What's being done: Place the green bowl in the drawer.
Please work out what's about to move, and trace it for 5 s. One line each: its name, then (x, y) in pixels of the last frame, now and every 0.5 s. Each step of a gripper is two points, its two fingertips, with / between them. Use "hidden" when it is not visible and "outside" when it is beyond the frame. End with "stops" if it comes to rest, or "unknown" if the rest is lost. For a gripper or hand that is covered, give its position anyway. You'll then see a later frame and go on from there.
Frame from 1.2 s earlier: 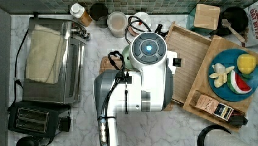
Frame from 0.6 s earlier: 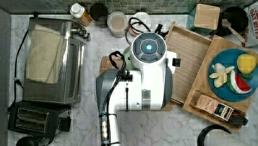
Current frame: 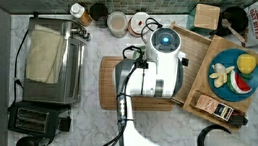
green bowl: (144, 56) (171, 55) (189, 62) (191, 53) (186, 56) (182, 59) (179, 64) (178, 66) stops
gripper: (154, 70)/(152, 67) (175, 70)/(175, 67) (187, 75)/(188, 71) (185, 67)/(187, 63) (182, 70)/(183, 66) (183, 71)/(184, 67) (178, 79)/(178, 76) (176, 79)/(178, 72) (176, 84)/(180, 68) stops

